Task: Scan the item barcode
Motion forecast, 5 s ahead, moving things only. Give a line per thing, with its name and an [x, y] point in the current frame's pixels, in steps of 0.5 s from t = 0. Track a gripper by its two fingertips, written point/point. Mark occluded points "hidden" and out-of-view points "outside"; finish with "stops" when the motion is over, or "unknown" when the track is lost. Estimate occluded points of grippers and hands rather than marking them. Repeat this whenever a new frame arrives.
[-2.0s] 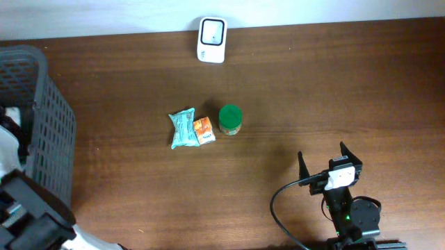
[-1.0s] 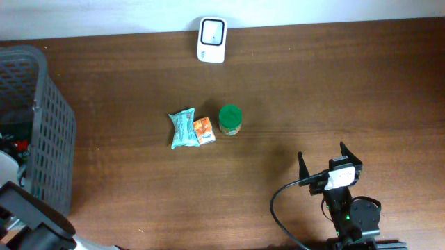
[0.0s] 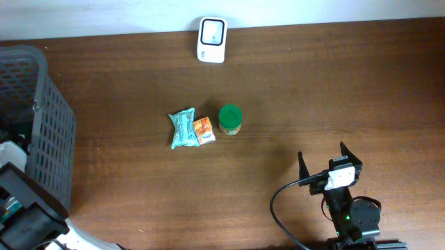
white tube with gold cap: hidden hidden hidden hidden hidden [42, 146] [69, 128] [108, 115] [157, 135] [164, 137] [167, 139]
green 3M gloves package: [14, 158] [14, 158] hidden hidden [38, 143] [38, 143] hidden hidden [38, 143] stops
robot's left gripper: [5, 180]/[5, 180] outside/[4, 178] outside outside [29, 137]/[29, 137] [24, 139]/[24, 139] outside [114, 112]/[114, 112] [155, 127]/[155, 127] [152, 131]/[171, 128] [122, 93]/[161, 85]

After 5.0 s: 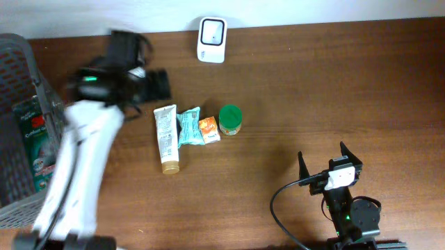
green 3M gloves package: [38, 143] [38, 143] [38, 143] [38, 143] [32, 136] [22, 125] [13, 113] [96, 91] [176, 119] [191, 133] [193, 135]
robot's left gripper: [122, 93]/[161, 85] outside outside/[25, 129] [20, 163]/[48, 147] [38, 149]/[51, 144] [31, 150]/[31, 150] outside [91, 98]/[91, 98] [166, 115]/[166, 115] [181, 129]/[183, 128] [172, 127]/[186, 125]

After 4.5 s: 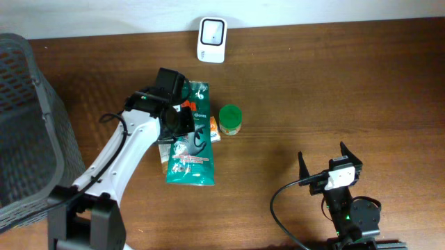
robot's left gripper: [181, 129]/[183, 128] [172, 127]/[186, 125] [166, 99]/[184, 100] [158, 97]/[175, 99] [152, 89]/[172, 92] [141, 86]/[175, 92] stops
robot's right gripper: [302, 153]/[339, 145] [302, 153]/[339, 145] [302, 153]/[339, 145] [302, 153]/[339, 145] [302, 153]/[339, 145] [302, 153]/[339, 145] [302, 153]/[339, 145] [302, 153]/[339, 145] [302, 153]/[339, 145] [293, 159]/[327, 145] [278, 129]/[306, 113]

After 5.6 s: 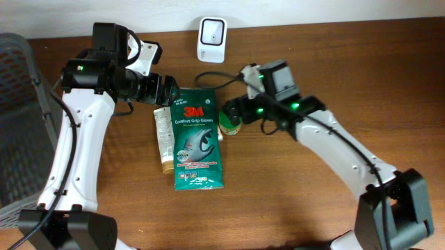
small jar with green lid: [230, 119] [230, 119] [253, 124] [259, 126] [267, 126] [270, 124] [260, 85] [238, 29] [220, 20] [225, 39] [250, 84]
robot's right gripper: [224, 108]/[250, 98] [218, 118]/[242, 108] [242, 121]/[260, 117] [248, 123]/[270, 119] [261, 128]/[283, 126] [263, 127]/[280, 125] [256, 100]/[271, 97] [223, 20]/[237, 9] [216, 33]/[225, 21] [219, 39]/[224, 27] [252, 67]/[266, 60]

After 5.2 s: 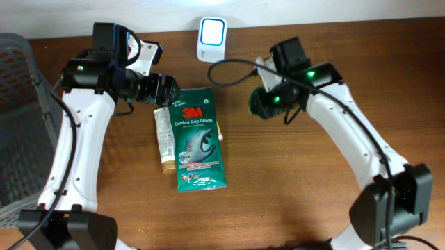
small jar with green lid: [261, 102] [266, 126] [268, 128] [272, 128] [281, 128] [328, 116] [344, 119] stops
robot's right gripper: [257, 109]/[270, 103] [262, 132]/[274, 126] [257, 138]/[285, 129] [255, 126]/[284, 121] [274, 129]/[290, 126] [332, 110]/[349, 115] [334, 116]/[356, 124] [332, 91]/[358, 101] [242, 133]/[257, 132] [214, 153]/[228, 154] [208, 162]/[209, 162]

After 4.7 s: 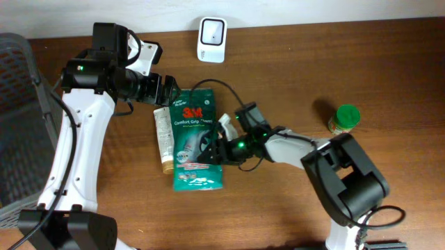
white tube with gold cap: [167, 139] [167, 139] [167, 139] [167, 139] [167, 139] [167, 139] [165, 139] [161, 139] [150, 141] stops
green 3M gloves package: [195, 140] [205, 135] [253, 131] [284, 125] [285, 125] [282, 131] [270, 131] [240, 130] [212, 125] [209, 122] [209, 122]
light teal packet: hidden [190, 127] [190, 127] [190, 127] [190, 127] [190, 127] [187, 127] [181, 126] [166, 125] stops
small orange packet: hidden hidden hidden [211, 130] [211, 130] [211, 130] [208, 129] [199, 125] [181, 116] [177, 108] [177, 108]
robot's right gripper: [199, 161]/[212, 162] [219, 159]/[219, 159] [280, 145]/[280, 145] [303, 139]/[303, 139] [268, 148]/[282, 143] [281, 124]/[305, 125] [283, 132]/[303, 135] [249, 137]/[262, 137] [214, 133]/[224, 133] [218, 132]/[227, 132] [223, 131]/[233, 130]

